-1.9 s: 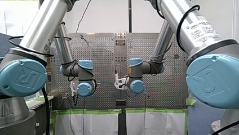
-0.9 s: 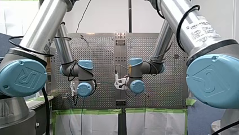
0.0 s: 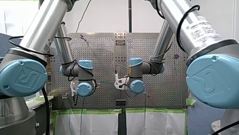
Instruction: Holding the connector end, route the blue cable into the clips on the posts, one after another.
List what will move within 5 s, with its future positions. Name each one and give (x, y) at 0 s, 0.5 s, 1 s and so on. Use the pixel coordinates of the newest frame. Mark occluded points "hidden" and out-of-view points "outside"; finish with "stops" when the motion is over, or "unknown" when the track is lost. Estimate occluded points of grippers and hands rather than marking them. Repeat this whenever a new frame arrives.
robot's left gripper: (94, 82) (94, 82) (94, 82) (94, 82) (94, 82) (94, 82) (92, 87) (92, 89) (92, 89) (92, 88) (92, 82)
robot's right gripper: (127, 80) (127, 80) (127, 80) (127, 80) (127, 80) (127, 80) (127, 87) (128, 93) (128, 93) (128, 92) (125, 80)

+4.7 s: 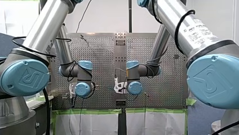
blue cable: (83, 102) (82, 97) (80, 91) (79, 85) (77, 81) (73, 79) (69, 78) stops
robot's left gripper: (93, 86) (92, 80) (91, 66) (89, 51) (83, 37) (81, 38) (77, 37) (74, 35) stops
robot's right gripper: (128, 86) (122, 74) (117, 62) (114, 55) (110, 48) (105, 39) (101, 38) (100, 38) (100, 36) (100, 37) (100, 39)

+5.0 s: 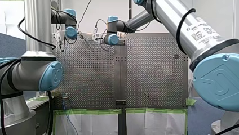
blue cable: (69, 76) (69, 77) (70, 78) (71, 79) (73, 80) (75, 81) (77, 83) (79, 84) (78, 83) (75, 81) (74, 80)
robot's left gripper: (74, 35) (75, 38) (77, 39) (78, 40) (77, 40) (78, 39) (76, 42) (77, 46) (76, 50) (74, 42) (76, 33)
robot's right gripper: (100, 39) (102, 39) (105, 40) (106, 41) (109, 41) (110, 41) (110, 42) stops

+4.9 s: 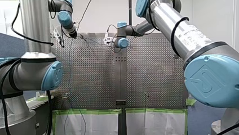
blue cable: (73, 80) (75, 81) (81, 81) (77, 81) (76, 81) (76, 81) (76, 82) stops
robot's left gripper: (75, 34) (78, 33) (81, 34) (81, 37) (82, 35) (82, 35) (84, 35) (89, 37) (91, 36) (90, 39) (89, 38)
robot's right gripper: (111, 43) (111, 45) (112, 45) (110, 44) (109, 42) (109, 42) (109, 42) (108, 42) (106, 40) stops

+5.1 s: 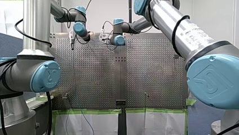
blue cable: (76, 84) (74, 84) (74, 83) (76, 83) (76, 81) (75, 79) (76, 77) (77, 75) (78, 73) (79, 72) (80, 71)
robot's left gripper: (89, 38) (88, 38) (91, 43) (96, 52) (99, 57) (99, 60) (102, 68) (103, 71) (107, 79) (112, 82) (117, 86)
robot's right gripper: (106, 40) (106, 41) (107, 46) (110, 53) (114, 61) (116, 67) (119, 73) (121, 78) (123, 83) (127, 88) (133, 93)

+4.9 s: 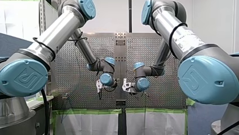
blue cable: (80, 71) (80, 69) (80, 69) (82, 68) (85, 67) (88, 66) (90, 66) (91, 66) (93, 66) (94, 67) (95, 67)
robot's left gripper: (116, 84) (120, 89) (125, 89) (128, 90) (134, 97) (138, 93) (140, 92) (144, 97) (143, 98) stops
robot's right gripper: (132, 92) (136, 93) (142, 93) (147, 95) (152, 95) (157, 94) (163, 94) (163, 97) (163, 98) (165, 100) (165, 100)

